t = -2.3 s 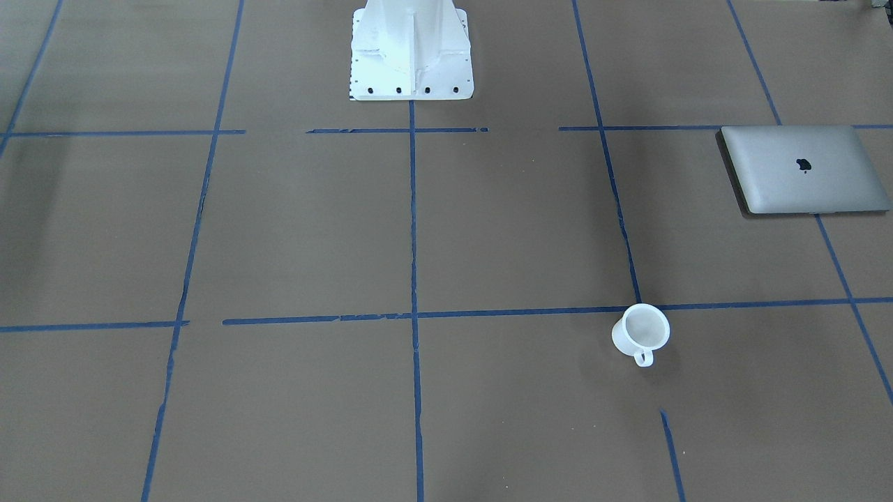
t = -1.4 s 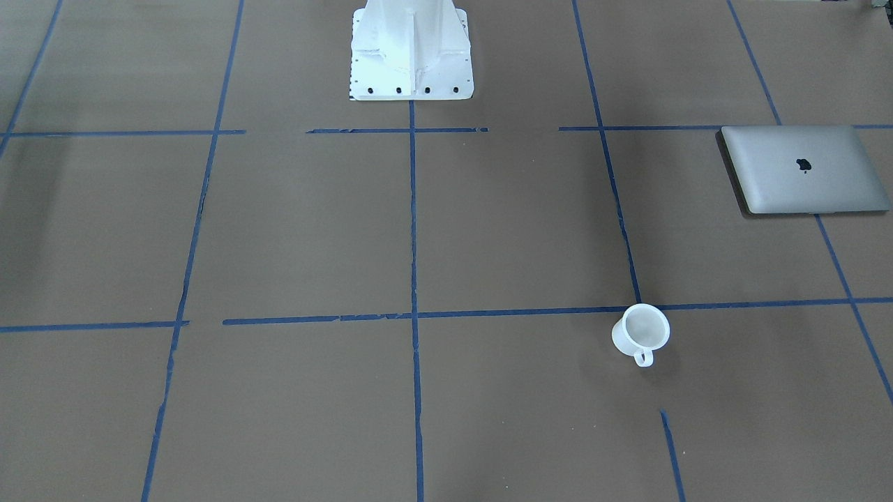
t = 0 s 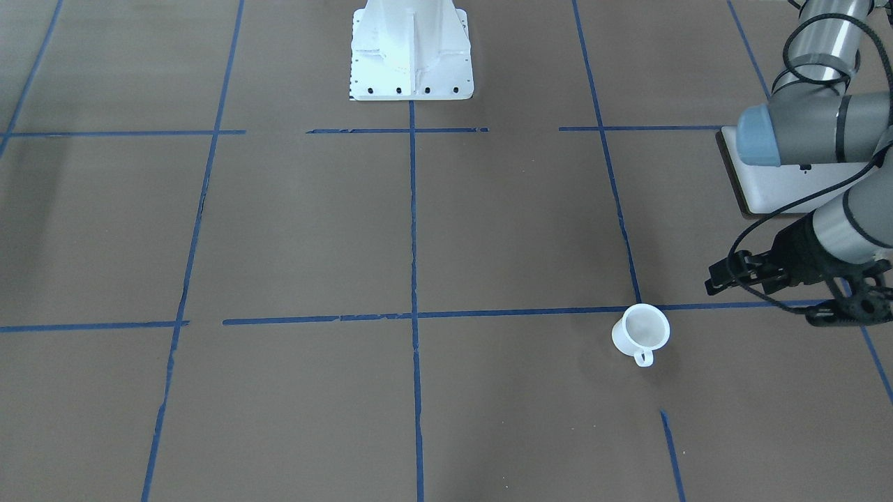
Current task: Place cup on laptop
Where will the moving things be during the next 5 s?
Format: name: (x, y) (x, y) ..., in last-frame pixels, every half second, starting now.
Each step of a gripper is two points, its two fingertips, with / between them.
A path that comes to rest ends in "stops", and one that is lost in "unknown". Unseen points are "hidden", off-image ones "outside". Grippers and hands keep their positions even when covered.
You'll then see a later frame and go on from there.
white cup with handle: (640, 333) (640, 333) (644, 330) (655, 320) (665, 311) (687, 290) (754, 224) (811, 159) (821, 149) (818, 150) (813, 153)
robot's left gripper: (761, 289)/(710, 289) (705, 340)/(656, 345) (672, 352)/(627, 357) (656, 353)/(624, 356) (647, 355)/(639, 356) (692, 325)/(684, 326) (759, 251)/(751, 250) (809, 187)/(801, 187) (817, 176)/(809, 175) stops

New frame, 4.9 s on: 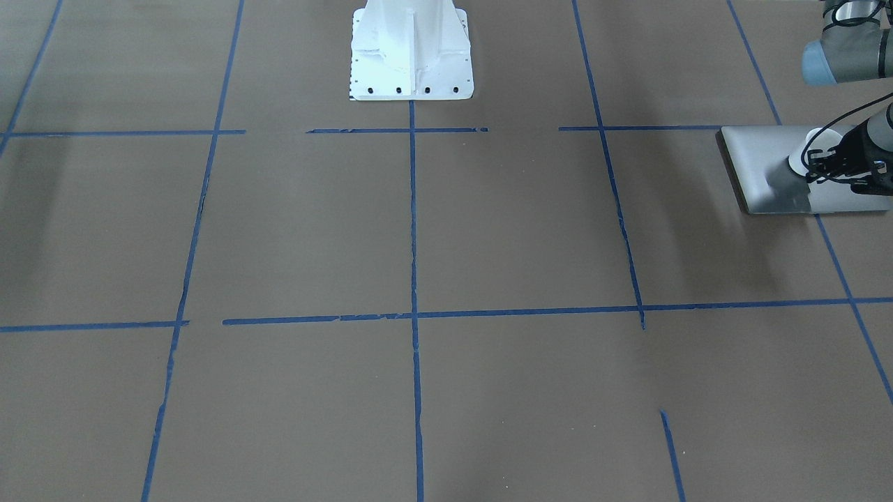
robot's left gripper: (813, 179)/(805, 178) (820, 178)/(791, 175) outside/(865, 167) outside outside outside outside stops

